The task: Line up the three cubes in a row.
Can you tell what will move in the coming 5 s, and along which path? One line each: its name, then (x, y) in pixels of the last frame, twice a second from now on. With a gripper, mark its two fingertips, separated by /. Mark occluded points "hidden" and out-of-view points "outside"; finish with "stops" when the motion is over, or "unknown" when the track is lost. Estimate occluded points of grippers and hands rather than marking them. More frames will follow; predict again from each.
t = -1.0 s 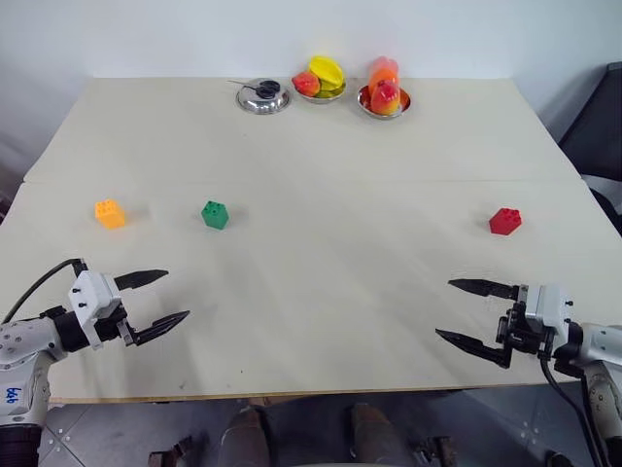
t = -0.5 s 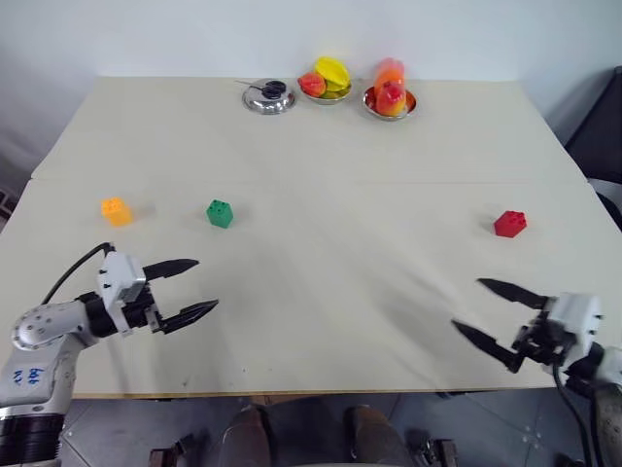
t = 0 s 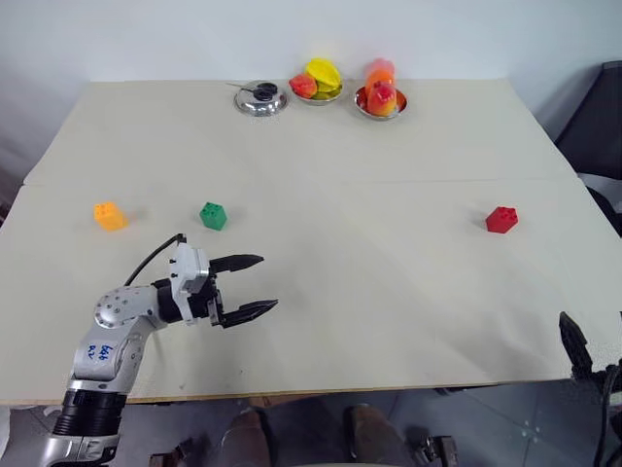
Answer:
red cube: (502, 220) (504, 219) (502, 219) (485, 217) (438, 226) (386, 252) (374, 258) (376, 259) (383, 260) (388, 262) (390, 263)
green cube: (213, 216) (215, 217) (213, 217) (211, 217) (207, 218) (202, 220) (202, 220) (204, 219) (212, 217) (219, 215) (226, 214)
orange cube: (110, 216) (112, 217) (109, 218) (107, 218) (102, 220) (96, 224) (95, 224) (99, 222) (108, 218) (117, 214) (119, 213)
left gripper: (264, 259)/(278, 301) (280, 273)/(294, 315) (280, 271)/(295, 314) (276, 269)/(292, 312) (264, 273)/(279, 315) (245, 281)/(262, 321) (193, 292)/(219, 323) (115, 310)/(156, 325) (136, 275)/(177, 287) (193, 209)/(229, 219) (216, 211)/(241, 216)
right gripper: (620, 312)/(563, 311) (586, 215)/(535, 217) (537, 206)/(500, 213) (487, 209)/(466, 223) (438, 218)/(425, 235) (382, 242)/(380, 265) (382, 241)/(381, 278) (405, 239)/(395, 282) (412, 237)/(397, 282) (408, 234)/(392, 279) (406, 237)/(387, 279)

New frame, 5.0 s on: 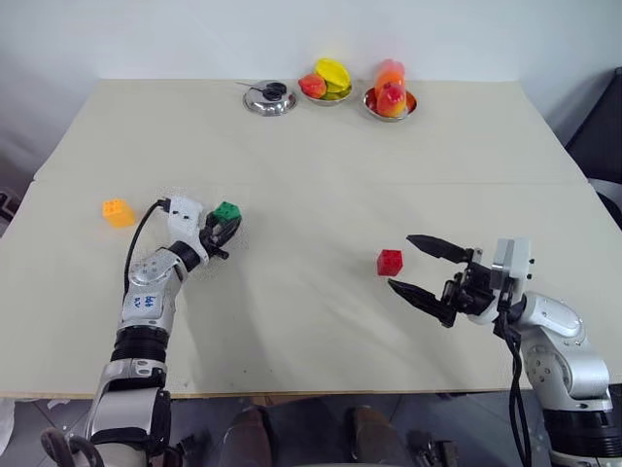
green cube: (226, 214) (306, 270) (339, 263) (338, 260) (334, 260) (334, 259) (329, 260) (330, 260) (337, 260) stops
orange cube: (119, 213) (128, 207) (128, 207) (124, 209) (120, 212) (121, 210) (112, 214) (119, 211) (219, 236) (284, 252) (285, 261)
left gripper: (216, 211)/(241, 216) (305, 260)/(316, 283) (338, 253)/(346, 275) (338, 239)/(341, 274) (206, 229)/(233, 261) (19, 318)/(74, 305) (55, 215)/(103, 204) (110, 205)/(141, 202) (217, 228)/(234, 243) (286, 243)/(294, 265) (287, 252)/(294, 274)
right gripper: (406, 237)/(387, 279) (461, 278)/(445, 322) (466, 279)/(447, 323) (454, 278)/(435, 323) (413, 243)/(399, 290) (387, 230)/(375, 275) (381, 230)/(370, 276) (383, 232)/(367, 276) (428, 247)/(410, 291) (447, 250)/(426, 296) (447, 255)/(425, 299)

